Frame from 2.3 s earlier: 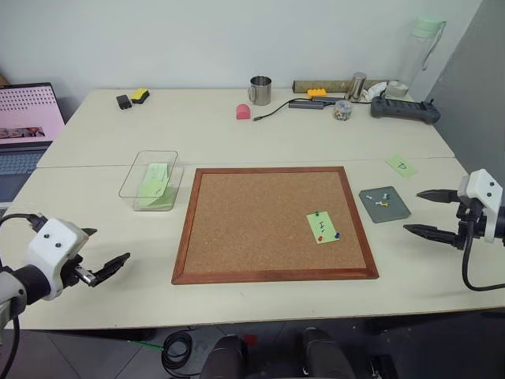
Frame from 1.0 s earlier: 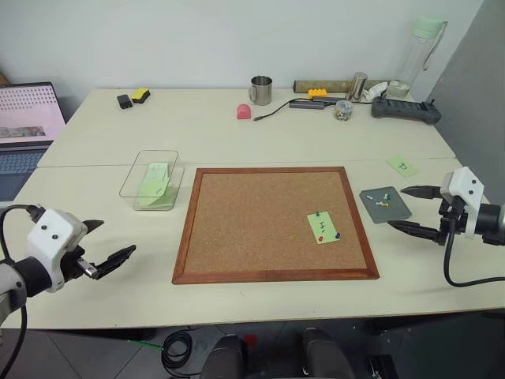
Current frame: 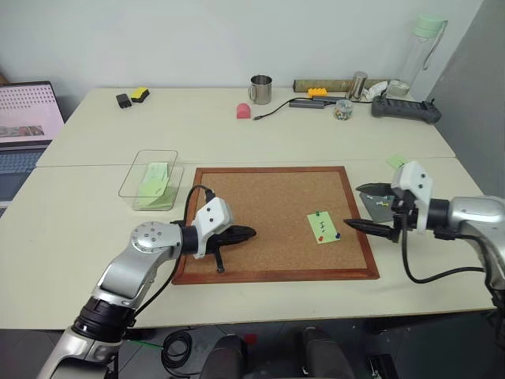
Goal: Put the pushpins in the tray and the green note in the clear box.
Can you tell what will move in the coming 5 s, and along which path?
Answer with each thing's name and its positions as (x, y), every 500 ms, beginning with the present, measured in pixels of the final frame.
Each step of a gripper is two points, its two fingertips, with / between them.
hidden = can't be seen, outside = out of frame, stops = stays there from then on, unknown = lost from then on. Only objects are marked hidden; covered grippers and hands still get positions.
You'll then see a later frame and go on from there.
green pushpin: (317, 213) (317, 213) (318, 213) (318, 213) (319, 209) (335, 192) (372, 196) (385, 204) (382, 205) hidden hidden
right gripper: (355, 189)/(343, 220) (332, 193)/(320, 218) (322, 199)/(313, 216) (320, 205)/(315, 214) (319, 207)/(317, 209) (335, 190)/(333, 193) (374, 194)/(372, 197) (379, 207)/(374, 216) (356, 217)/(348, 233) (339, 228)/(333, 240) (335, 234)/(333, 237)

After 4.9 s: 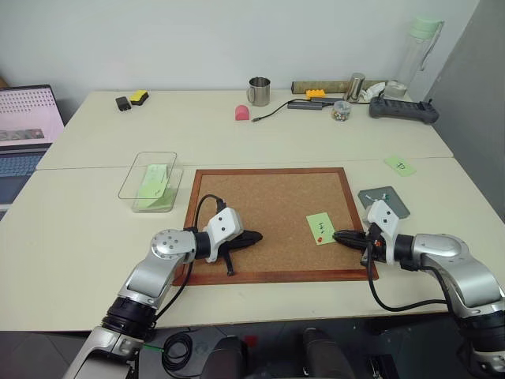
blue pushpin: (338, 235) (342, 227) (349, 214) hidden hidden hidden (387, 206) stops
red pushpin: (320, 238) (320, 238) (320, 238) (320, 238) (320, 238) (320, 238) (320, 238) (319, 236) (315, 226) (314, 211) (308, 208)
green note: (323, 227) (323, 227) (323, 227) (323, 227) (323, 227) (323, 227) (323, 227) (321, 225) (318, 214) (318, 195) (311, 191)
left gripper: (261, 234)/(263, 237) (261, 234)/(262, 237) (260, 235)/(262, 238) (260, 235)/(262, 238) (260, 235)/(261, 238) (260, 235)/(262, 238) (260, 235)/(262, 238) (260, 235)/(262, 238) (260, 235)/(261, 238) (258, 219)/(266, 227) (279, 206)/(285, 212)
right gripper: (335, 234)/(333, 237) (340, 225)/(338, 228) (348, 212)/(346, 214) (364, 201)/(357, 213) (365, 198)/(352, 221) (343, 211)/(328, 238) (322, 226)/(313, 244) (316, 232)/(313, 238) (312, 223)/(311, 226) (312, 208)/(310, 211) (306, 206)/(304, 210)

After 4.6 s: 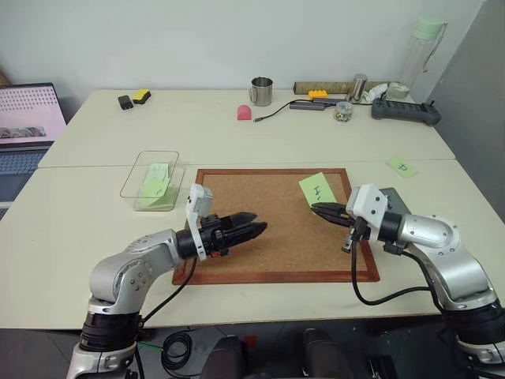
red pushpin: (314, 208) (307, 209) (301, 209) (297, 212) (331, 211) (389, 208) hidden (387, 212) (387, 212) (387, 212) hidden
green note: (318, 192) (309, 191) (301, 190) (301, 193) (295, 197) (286, 201) (282, 197) (215, 164) (153, 159) (144, 178) (152, 191)
left gripper: (257, 216)/(267, 224) (284, 204)/(290, 209) (305, 195)/(308, 197) (304, 198)/(306, 200) (298, 200)/(300, 202) (290, 201)/(292, 203) (285, 197)/(288, 200) (217, 164)/(220, 167) (155, 157)/(158, 159) (126, 155)/(147, 155) (109, 158)/(142, 174)
right gripper: (312, 205)/(310, 208) (304, 206)/(303, 210) (297, 207)/(296, 212) (295, 209)/(293, 214) (329, 208)/(327, 212) (389, 205)/(387, 208) (394, 194)/(378, 206) (337, 166)/(327, 194) (315, 164)/(309, 196) (311, 165)/(305, 195) (331, 172)/(324, 202)

